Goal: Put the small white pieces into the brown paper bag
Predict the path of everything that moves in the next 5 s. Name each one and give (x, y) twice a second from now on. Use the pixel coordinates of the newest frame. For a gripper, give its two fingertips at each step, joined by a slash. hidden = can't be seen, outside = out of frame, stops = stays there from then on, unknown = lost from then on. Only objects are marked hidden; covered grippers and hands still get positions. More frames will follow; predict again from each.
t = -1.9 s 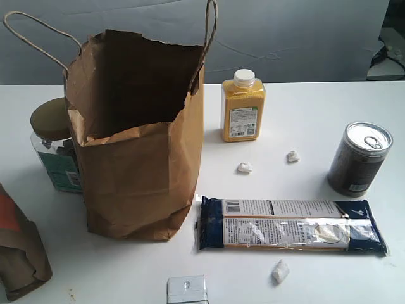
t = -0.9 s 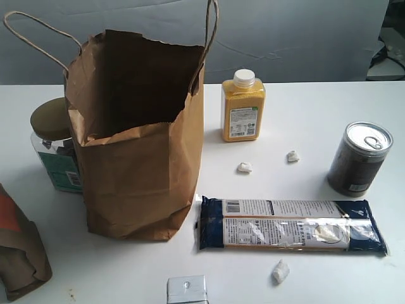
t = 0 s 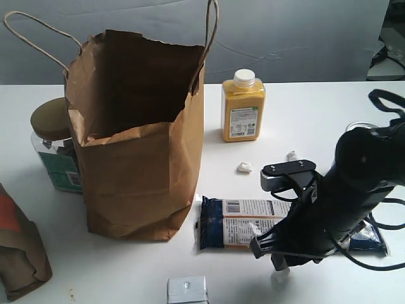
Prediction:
small white piece: (280, 272) (280, 272) (209, 218) (138, 164) (83, 111) (93, 64) (127, 96) hidden hidden hidden hidden
robot's right gripper: (275, 265)/(297, 259) (271, 268)/(284, 265) (260, 270)/(262, 269) (181, 198)/(183, 197) (52, 52)/(55, 50) (116, 13)/(119, 12) (105, 22)/(151, 14) (163, 8)/(163, 8) (284, 145)/(285, 145) (259, 166)/(278, 161) (239, 158)/(260, 151)

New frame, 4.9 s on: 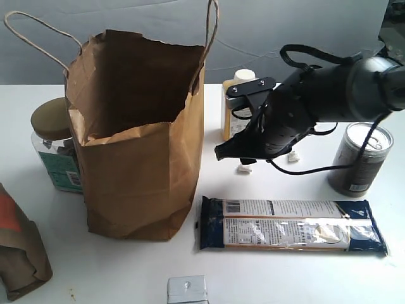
small white piece: (245, 168) hidden hidden hidden hidden (124, 129) hidden hidden hidden hidden hidden
robot's right gripper: (241, 158)/(263, 152) (237, 169)/(257, 162) (242, 167)/(247, 165) (257, 168)/(260, 167) (267, 193)/(270, 192) (172, 195)/(176, 193) (80, 66)/(85, 65) (113, 46)/(117, 45) (107, 63)/(140, 57) (143, 149)/(143, 149) (299, 182)/(300, 182)

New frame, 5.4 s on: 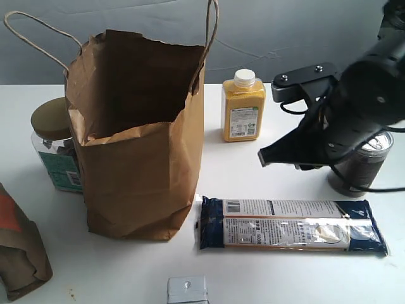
robot's right gripper: (295, 163)/(308, 159) (283, 153)/(304, 147) (286, 156)/(306, 151) (290, 158)/(299, 156) (289, 153)/(291, 153) (268, 164)/(270, 164) (206, 168)/(209, 167) (104, 66)/(107, 65) (108, 68)/(132, 65) (91, 56)/(106, 55) (96, 103)/(96, 102)

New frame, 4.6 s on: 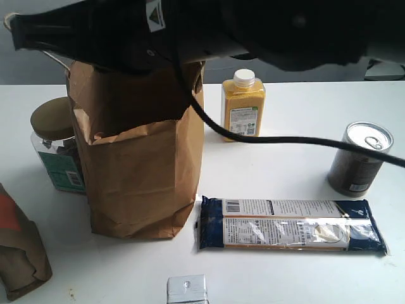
robot's right gripper: (87, 49)/(90, 49) (113, 115)/(114, 115) (280, 144)/(280, 144) outside outside outside outside outside outside stops

